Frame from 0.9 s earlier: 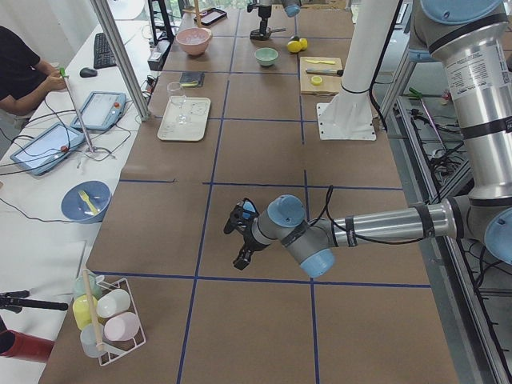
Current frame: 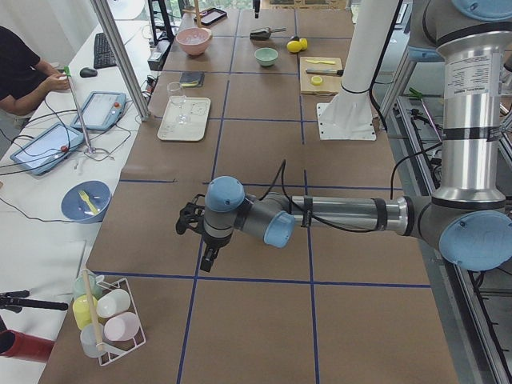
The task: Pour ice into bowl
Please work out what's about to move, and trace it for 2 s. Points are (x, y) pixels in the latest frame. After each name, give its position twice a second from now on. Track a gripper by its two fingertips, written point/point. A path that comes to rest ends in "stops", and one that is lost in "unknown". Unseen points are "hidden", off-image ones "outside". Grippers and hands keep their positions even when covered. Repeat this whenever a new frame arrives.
robot's left gripper: (208, 267)/(219, 241) (207, 271)/(215, 243) (224, 276)/(232, 248) (231, 281)/(239, 253) (232, 274)/(240, 245)

